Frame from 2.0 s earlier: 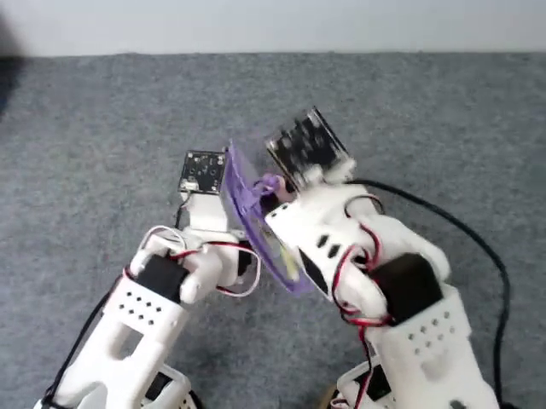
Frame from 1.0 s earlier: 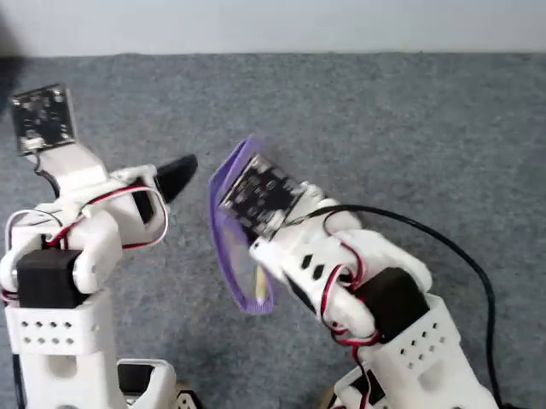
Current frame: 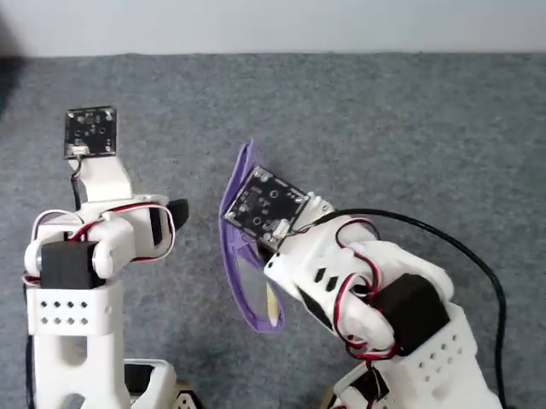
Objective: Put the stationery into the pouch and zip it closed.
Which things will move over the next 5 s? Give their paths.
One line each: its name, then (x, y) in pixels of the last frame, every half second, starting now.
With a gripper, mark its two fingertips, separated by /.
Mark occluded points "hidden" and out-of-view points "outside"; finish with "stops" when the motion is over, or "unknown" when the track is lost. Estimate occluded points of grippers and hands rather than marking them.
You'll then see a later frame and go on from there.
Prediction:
purple mesh zipper pouch: (253, 237) (247, 244) (249, 243) (266, 244) (269, 233) (271, 223) (272, 214) (269, 211) (268, 210) (272, 205) (276, 200)
left gripper: (124, 210)/(187, 200) (155, 163)/(206, 155) (169, 208)/(223, 202) (188, 234)/(213, 239) (190, 223)/(229, 229) (191, 212)/(245, 220) (191, 204)/(256, 216) (184, 205)/(248, 233) (188, 219)/(255, 260) (207, 210)/(261, 246) (227, 201)/(266, 232)
right gripper: (248, 241)/(257, 232) (237, 260)/(246, 251) (254, 271)/(263, 262) (290, 239)/(299, 229) (287, 218)/(296, 209) (285, 198)/(293, 189) (282, 182)/(291, 173) (281, 180)/(289, 170) (281, 177)/(288, 168) (288, 173)/(296, 164) (296, 169)/(303, 160)

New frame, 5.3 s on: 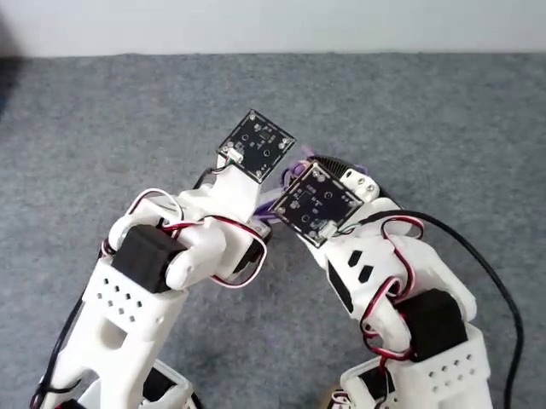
purple mesh zipper pouch: (278, 198) (281, 196) (275, 192) (260, 196) (251, 205) (251, 210) (253, 214) (250, 215) (233, 206) (230, 203) (236, 217)
left gripper: (239, 196)/(270, 223) (244, 194)/(282, 216) (250, 196)/(274, 208) (245, 200)/(259, 204) (238, 202)/(251, 205) (239, 206)/(251, 210) (241, 211)/(252, 216) (235, 209)/(246, 215) (215, 196)/(226, 201) (220, 202)/(230, 208) (229, 219)/(248, 229)
right gripper: (300, 167)/(308, 158) (305, 165)/(313, 156) (307, 165)/(315, 155) (317, 170)/(339, 148) (337, 173)/(360, 154) (347, 179)/(363, 168) (351, 188)/(364, 178) (353, 196)/(365, 188) (353, 197)/(365, 189) (353, 198)/(365, 189) (370, 220)/(382, 213)

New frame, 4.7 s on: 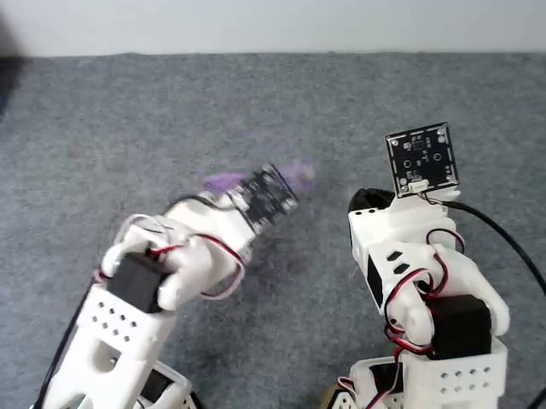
purple mesh zipper pouch: (229, 202) (241, 227) (264, 230) (267, 227) (269, 224) (271, 222) (271, 222) (270, 222) (270, 222) (269, 219) (265, 218)
left gripper: (222, 204)/(232, 211) (235, 228)/(258, 241) (190, 204)/(241, 228) (149, 211)/(201, 219) (109, 217)/(160, 211) (76, 223)/(125, 206) (77, 227)/(112, 215) (78, 230)/(102, 222) stops
right gripper: (353, 198)/(365, 189) (381, 235)/(392, 229) (381, 239)/(393, 233) (378, 231)/(394, 228) (375, 223)/(394, 222) (371, 218)/(393, 218) (366, 220)/(389, 224) (361, 222)/(385, 229) (360, 224)/(380, 230) (359, 217)/(376, 222) (354, 213)/(370, 218)

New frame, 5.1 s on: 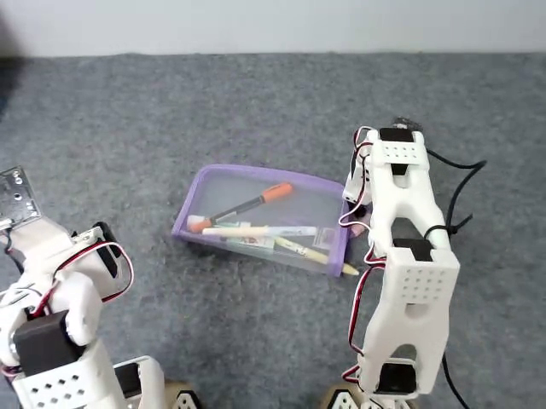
purple mesh zipper pouch: (264, 218) (267, 219) (270, 220) (273, 222) (273, 222) (273, 222) (273, 222) (273, 222) (276, 187) (232, 182) (207, 177)
left gripper: (78, 230)/(102, 222) (78, 230)/(102, 222) (78, 230)/(102, 222) (78, 230)/(102, 222) (78, 230)/(102, 222) (78, 230)/(102, 222) (78, 230)/(102, 222) (78, 230)/(102, 222) (62, 217)/(87, 208) (64, 194)/(92, 186) (67, 199)/(96, 189)
right gripper: (353, 213)/(369, 217) (362, 216)/(377, 219) (370, 219)/(386, 221) (379, 222)/(394, 222) (378, 212)/(390, 213) (379, 209)/(388, 210) (379, 209)/(387, 210) (377, 208)/(386, 209) (375, 143)/(383, 141) (276, 128)/(285, 123) (198, 141)/(204, 134)

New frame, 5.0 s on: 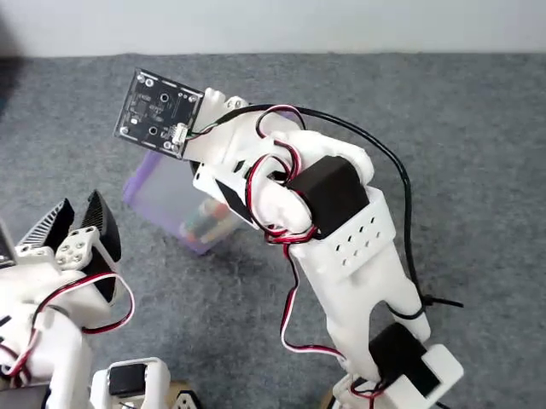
purple mesh zipper pouch: (207, 177) (205, 177) (203, 185) (203, 187) (205, 206) (188, 204) (179, 211) (172, 218) (170, 219) (164, 232) (158, 240)
left gripper: (67, 199)/(96, 189) (48, 164)/(96, 147) (66, 147)/(113, 153) (87, 167)/(130, 181) (94, 184)/(146, 178) (112, 212)/(165, 205) (107, 205)/(161, 199) (105, 198)/(159, 194) (119, 189)/(163, 193) (127, 187)/(156, 187) (120, 192)/(144, 187)
right gripper: (198, 141)/(204, 134) (183, 164)/(189, 155) (177, 176)/(183, 168) (174, 179)/(179, 170) (176, 147)/(181, 139) (169, 133)/(174, 125) (161, 140)/(167, 131) (155, 146)/(160, 138) (152, 153)/(157, 144) (159, 144)/(164, 135) (158, 128)/(164, 120)

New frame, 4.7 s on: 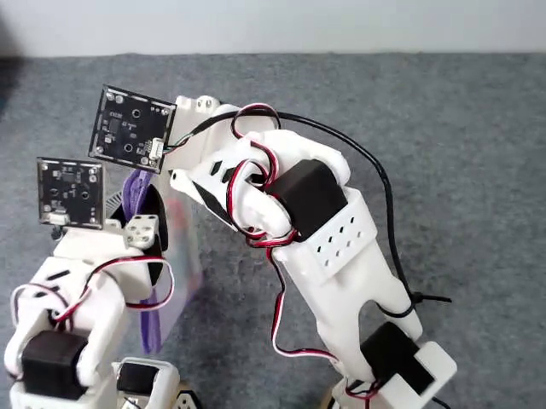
purple mesh zipper pouch: (160, 240) (157, 239) (152, 226) (179, 165) (187, 127) (187, 119) (209, 148) (216, 158) (226, 155) (247, 164) (269, 173)
left gripper: (128, 187)/(151, 184) (115, 195)/(139, 188) (108, 199)/(132, 192) (101, 201)/(114, 199) (96, 202)/(126, 200) (99, 202)/(145, 199) (102, 203)/(147, 199) (104, 210)/(148, 206) (106, 215)/(149, 210) stops
right gripper: (164, 136)/(169, 128) (155, 123)/(160, 114) (169, 86)/(175, 78) (209, 51)/(215, 44) (217, 33)/(224, 26) (201, 20)/(208, 12) (200, 56)/(207, 48) (208, 58)/(215, 50) (223, 48)/(231, 40) (245, 59)/(253, 51) (266, 71)/(275, 62)

